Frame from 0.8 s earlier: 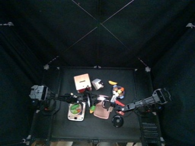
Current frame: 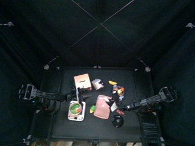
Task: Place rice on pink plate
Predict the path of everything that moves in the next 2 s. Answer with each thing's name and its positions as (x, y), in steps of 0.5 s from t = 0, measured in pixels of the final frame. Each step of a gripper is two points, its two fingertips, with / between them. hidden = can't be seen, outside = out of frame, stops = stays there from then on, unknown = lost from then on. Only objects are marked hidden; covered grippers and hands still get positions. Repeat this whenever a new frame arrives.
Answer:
left gripper: (92, 96)/(89, 89) (90, 94)/(88, 88) (88, 92)/(87, 86) (87, 92)/(86, 86) (87, 92)/(85, 86)

